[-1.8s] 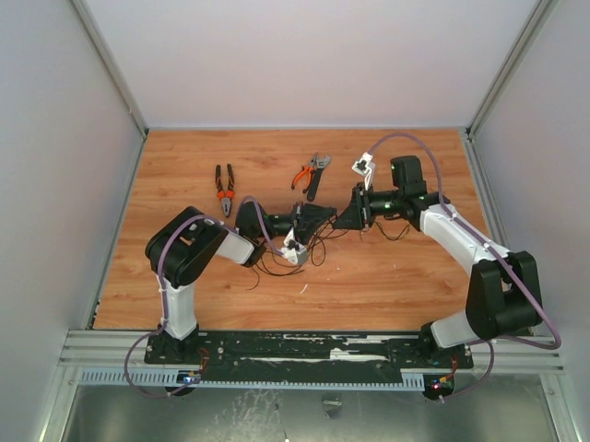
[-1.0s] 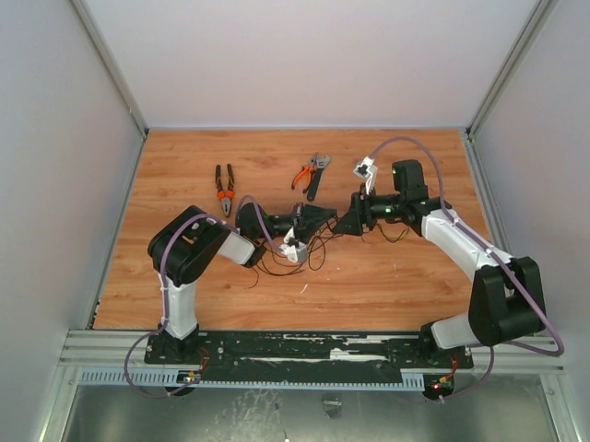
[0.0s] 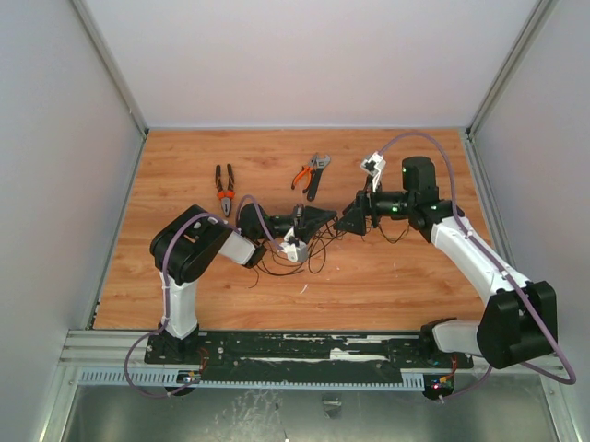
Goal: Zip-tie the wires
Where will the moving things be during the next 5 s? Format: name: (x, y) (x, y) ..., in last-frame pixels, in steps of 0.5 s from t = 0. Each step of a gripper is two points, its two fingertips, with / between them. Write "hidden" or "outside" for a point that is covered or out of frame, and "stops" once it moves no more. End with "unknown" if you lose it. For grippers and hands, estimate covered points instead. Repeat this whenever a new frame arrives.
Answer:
black zip tie: (334, 225) (333, 225) (333, 225) (333, 224) (333, 223) (332, 220) (332, 219) (332, 218) (336, 230) (337, 235) (337, 237)
right gripper: (334, 224)/(335, 229) (330, 221)/(331, 226) (331, 219)/(332, 224) (332, 219)/(332, 222) (331, 216)/(331, 218) (330, 206)/(330, 209) (329, 201)/(329, 204) (329, 201)/(329, 203) (328, 199)/(328, 203) (331, 211)/(332, 217) (335, 226)/(336, 230)

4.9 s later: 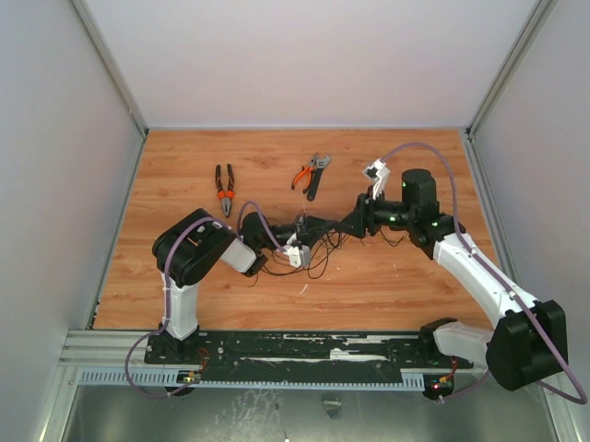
black zip tie: (337, 237) (337, 237) (337, 237) (337, 237) (340, 240) (343, 236) (343, 230) (342, 229) stops
left gripper: (338, 221)/(338, 224) (338, 221)/(338, 224) (338, 221)/(338, 224) (338, 221)/(338, 224) (338, 219)/(335, 229) (322, 211)/(327, 233) (313, 208)/(323, 235) (323, 219)/(330, 236) (332, 230)/(337, 237) (337, 230)/(340, 234) (339, 222)/(342, 226)
right gripper: (335, 226)/(336, 230) (335, 226)/(336, 230) (335, 226)/(335, 230) (335, 228)/(335, 231) (335, 228)/(335, 230) (337, 220)/(337, 223) (338, 214)/(338, 217) (338, 213)/(338, 215) stops

